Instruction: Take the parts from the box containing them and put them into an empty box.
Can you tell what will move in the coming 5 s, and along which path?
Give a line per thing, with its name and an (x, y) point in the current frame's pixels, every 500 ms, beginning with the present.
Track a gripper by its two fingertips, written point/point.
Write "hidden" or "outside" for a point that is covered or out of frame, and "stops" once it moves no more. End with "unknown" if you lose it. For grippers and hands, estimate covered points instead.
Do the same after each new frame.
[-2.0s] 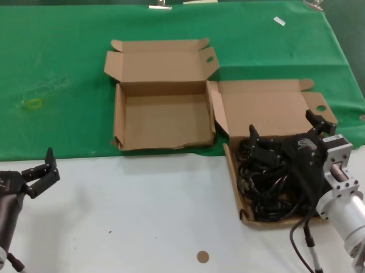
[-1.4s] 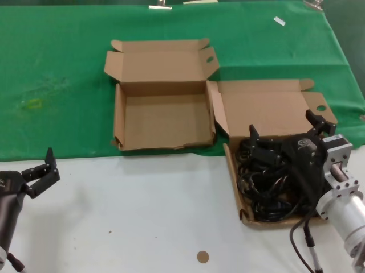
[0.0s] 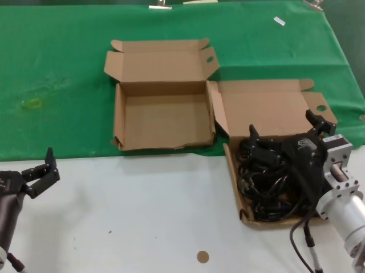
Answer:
bundled black power cord: (277, 173) (277, 173) (277, 173) (277, 173) (277, 173) (277, 173) (277, 173) (277, 173) (277, 173) (275, 172) (272, 165)
robot's left gripper: outside/(52, 148) outside/(51, 148) outside/(44, 144) (7, 144)/(35, 142) (18, 142)/(26, 141) stops
robot's right gripper: (254, 129)/(308, 114) (254, 129)/(308, 114) (253, 128)/(307, 113) (253, 135)/(303, 106) (265, 160)/(295, 110) (294, 192)/(294, 133) (310, 202)/(297, 146) (301, 195)/(289, 149) (296, 188)/(288, 161) (292, 182)/(288, 168) (288, 170)/(286, 161)

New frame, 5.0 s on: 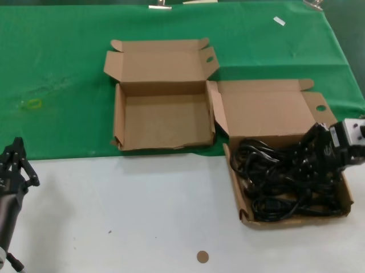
bundled black power cord: (272, 165) (241, 142) (182, 121) (159, 109) (156, 100) (156, 117) stops
robot's left gripper: (20, 141)/(24, 141) (20, 141)/(24, 141) (20, 141)/(24, 141) (20, 141)/(24, 141) (20, 141)/(24, 141) (20, 141)/(24, 141) (20, 141)/(24, 141) (18, 141)/(26, 141) (9, 143)/(34, 142) outside/(44, 144) outside/(50, 147)
robot's right gripper: (288, 170)/(286, 161) (254, 144)/(252, 135) (197, 125)/(196, 116) (172, 113)/(170, 105) (167, 104)/(166, 95) (169, 102)/(167, 90) (172, 109)/(168, 77) (167, 118)/(165, 71) (153, 124)/(166, 71) (158, 122)/(186, 74) (183, 120)/(225, 83)

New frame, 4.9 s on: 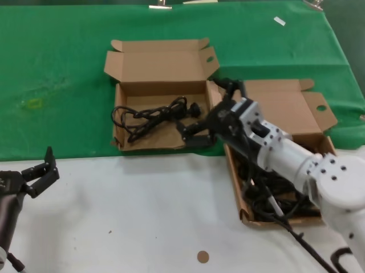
robot's right gripper: (177, 120)/(216, 81) (216, 122)/(265, 96) (254, 128)/(308, 114) stops

